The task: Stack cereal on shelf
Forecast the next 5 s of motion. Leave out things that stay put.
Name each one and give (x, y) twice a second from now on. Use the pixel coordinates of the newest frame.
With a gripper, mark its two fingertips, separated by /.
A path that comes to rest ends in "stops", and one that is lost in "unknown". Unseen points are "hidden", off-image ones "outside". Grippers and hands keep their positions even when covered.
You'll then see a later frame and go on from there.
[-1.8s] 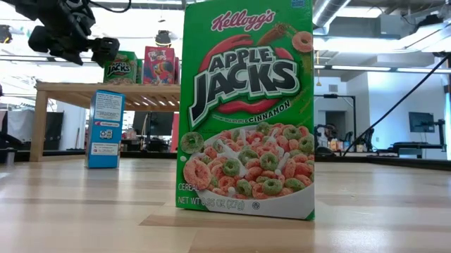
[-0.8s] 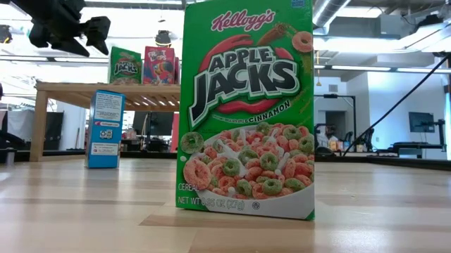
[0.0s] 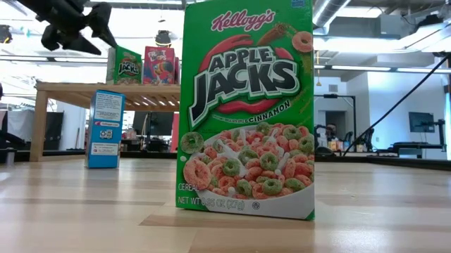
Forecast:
robot's left gripper: (102, 53)/(117, 48) (103, 59)/(119, 57) (103, 64)/(118, 63) (90, 64)/(107, 65) (90, 63)/(107, 64) (118, 40)/(128, 31) (131, 31)/(135, 13) (134, 23)/outside outside outside outside

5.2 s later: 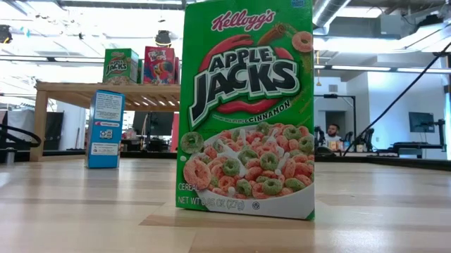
robot's left gripper: outside outside outside outside (173, 6)/outside (173, 7)/outside stops
robot's right gripper: outside outside outside outside outside outside/(279, 22) outside/(282, 35) outside/(291, 33) outside/(287, 44) outside/(276, 52) outside/(274, 55)

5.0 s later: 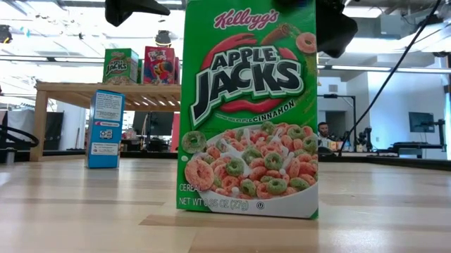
green Apple Jacks cereal box: (249, 108) (252, 108) (252, 108) (235, 68) (217, 30) (202, 11) (188, 3) (181, 0) stops
robot's left gripper: (171, 10)/outside (173, 12)/outside (173, 19)/outside (171, 11)/outside outside outside outside outside outside outside outside
robot's right gripper: outside/(274, 55) outside/(278, 51) outside/(278, 49) outside/(270, 29) outside outside outside outside outside outside outside

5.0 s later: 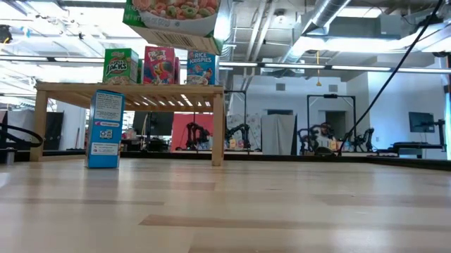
green Apple Jacks cereal box: (178, 1) (180, 8) (149, 8) (127, 24) (105, 41) (96, 49) (92, 50) (92, 50) (90, 53) stops
robot's left gripper: outside outside outside outside (104, 17)/(110, 11) (96, 29)/(101, 24) (92, 31)/(96, 23) (91, 31)/(95, 24) (90, 33)/(96, 26) (88, 41)/(94, 33) (88, 42)/(97, 28)

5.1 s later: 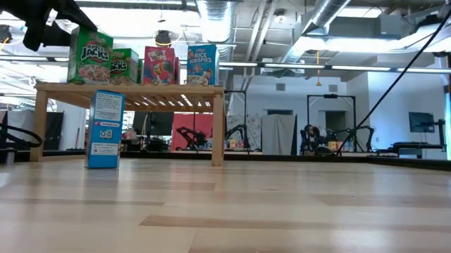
robot's left gripper: (89, 40)/(97, 26) (90, 26)/(100, 13) (93, 9)/outside outside outside outside (87, 13)/outside (90, 45)/(87, 24) (86, 56)/(89, 41) (81, 65)/(86, 51) (82, 63)/(89, 50)

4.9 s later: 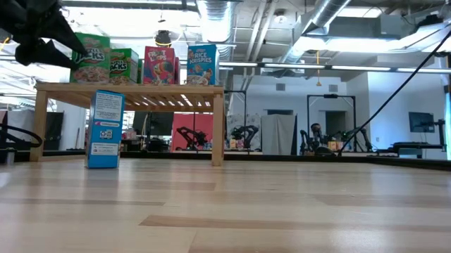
robot's left gripper: (82, 64)/(87, 51) (81, 64)/(89, 52) (76, 61)/(80, 44) (65, 55)/(71, 37) (69, 55)/(76, 42) (75, 55)/(83, 44) (78, 49)/(87, 36) (81, 45)/(90, 30) (82, 41)/(93, 25) (89, 30)/(101, 11) (87, 36)/(101, 19)

